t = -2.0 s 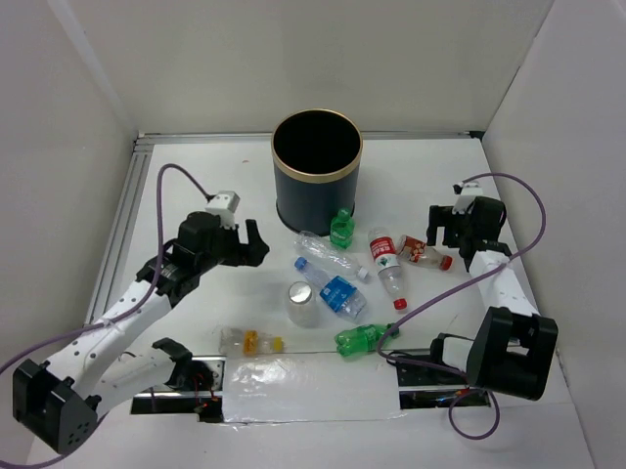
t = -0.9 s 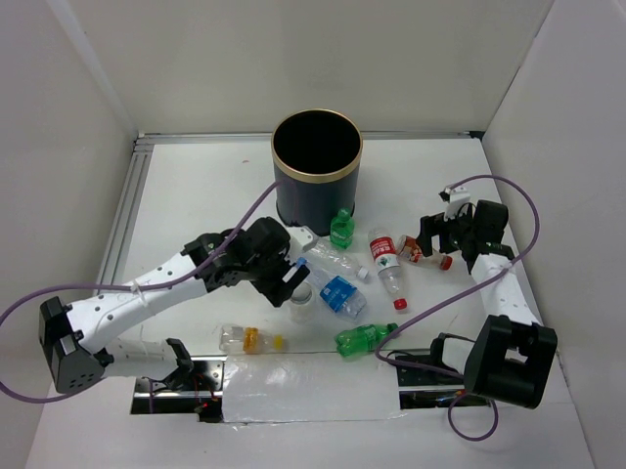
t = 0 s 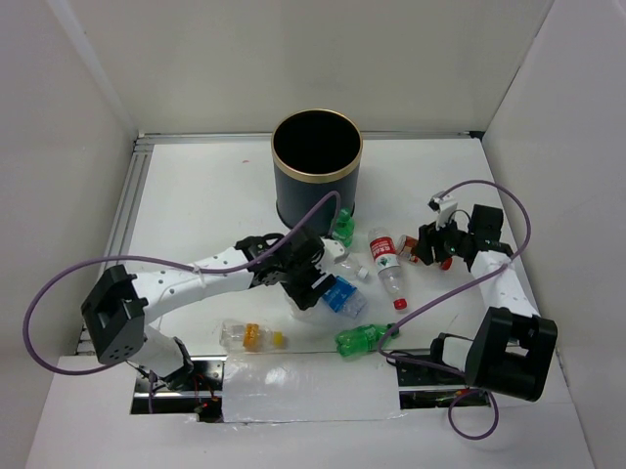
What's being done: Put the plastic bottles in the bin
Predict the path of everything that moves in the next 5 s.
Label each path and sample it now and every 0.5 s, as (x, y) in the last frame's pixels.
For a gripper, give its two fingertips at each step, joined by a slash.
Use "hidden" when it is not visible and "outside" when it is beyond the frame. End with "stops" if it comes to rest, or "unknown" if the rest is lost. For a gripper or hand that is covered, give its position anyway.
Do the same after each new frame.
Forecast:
clear jar with silver lid: (301, 303) (310, 168) (306, 146) hidden hidden hidden hidden hidden hidden hidden hidden
crumpled green bottle: (341, 229) (341, 229) (341, 229) (340, 230) (341, 224) (344, 213) (326, 173) (315, 160) (321, 138) hidden hidden
small bottle with yellow cap: (250, 337) (250, 337) (250, 339) (250, 340) (250, 340) (250, 340) (250, 339) (246, 331) (247, 325) (263, 250) (289, 129)
clear bottle with white cap: (331, 256) (331, 256) (331, 256) (330, 258) (327, 267) (323, 279) stops
bottle with blue label: (332, 288) (332, 288) (332, 288) (332, 288) (327, 295) (320, 305) stops
robot's left gripper: (299, 281)/(314, 303) (296, 145)/(324, 162) (294, 130)/(322, 135) (257, 175)/(291, 172) (255, 314)/(283, 290) (246, 358)/(276, 334) (229, 355)/(257, 332) (237, 341)/(258, 314) (244, 332)/(258, 313) (256, 255)/(273, 239) (280, 113)/(301, 101)
robot's right gripper: (412, 250)/(426, 242) (385, 245)/(398, 225) (356, 237)/(369, 218) (334, 232)/(351, 213) (336, 233)/(344, 224) (346, 216)/(350, 198) (324, 171)/(329, 156) (314, 156)/(319, 142) (313, 112)/(322, 98) (342, 148)/(348, 130) (364, 234)/(377, 217)

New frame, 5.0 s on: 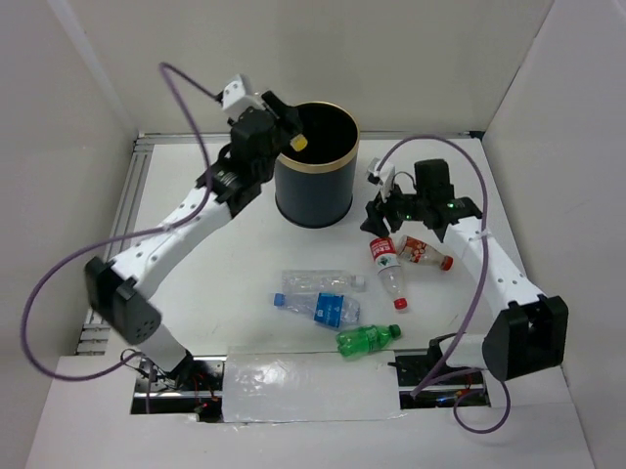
small bottle with yellow cap: (286, 127) (319, 144) hidden hidden hidden hidden hidden hidden hidden hidden hidden
tall bottle with red label: (387, 268) (387, 268) (389, 258) (377, 133) (339, 104) (294, 148) hidden hidden (290, 151) stops
clear bottle with white cap: (323, 281) (323, 281) (323, 281) (323, 280) (322, 272) (320, 232) (315, 119) (324, 123) (322, 148) stops
small bottle with red cap: (424, 253) (424, 253) (436, 256) (436, 256) (436, 256) (436, 256) (436, 256) (437, 256) (436, 246) (425, 188) hidden
robot's left gripper: (273, 121)/(294, 109) (292, 121)/(324, 112) (314, 185)/(342, 210) (315, 252)/(330, 281) (316, 257)/(326, 281) (320, 254)/(323, 258) (310, 128)/(315, 131) (306, 127)/(336, 131) (284, 179)/(310, 180) (271, 306)/(290, 283) (285, 311)/(301, 285)
robot's right gripper: (360, 227)/(370, 210) (370, 245)/(392, 233) (376, 250)/(382, 248) (380, 101)/(391, 89) (289, 104)/(295, 91) (342, 102)/(362, 80) (418, 220)/(440, 205) (422, 254)/(444, 236) (428, 258)/(437, 249) (392, 151)/(397, 141) (284, 132)/(291, 107)

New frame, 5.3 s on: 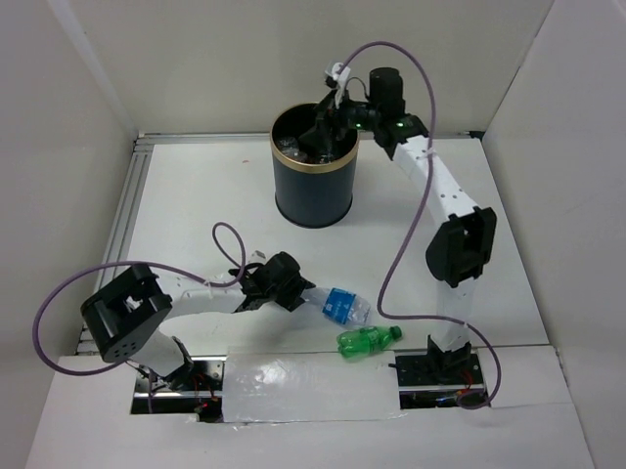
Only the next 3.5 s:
bottle with blue label: (332, 303) (329, 241) (328, 159) (319, 144) (306, 150) (305, 154) (300, 151) (295, 149)
green soda bottle: (366, 339) (366, 339) (366, 339) (366, 339) (366, 339) (354, 293) (332, 204) (309, 115)
robot's left gripper: (304, 297)/(312, 285) (301, 237)/(307, 230) (290, 135)/(298, 128) (267, 102)/(275, 94) (268, 128)/(298, 115) (242, 160)/(280, 157) (221, 258)/(253, 256) (233, 269)/(264, 267)
robot's right gripper: (300, 138)/(313, 111) (366, 256)/(366, 243) (372, 312)/(363, 279) (376, 326)/(365, 292) (373, 334)/(359, 300) (373, 355)/(359, 329) (335, 257)/(334, 234) (298, 122)/(309, 98)

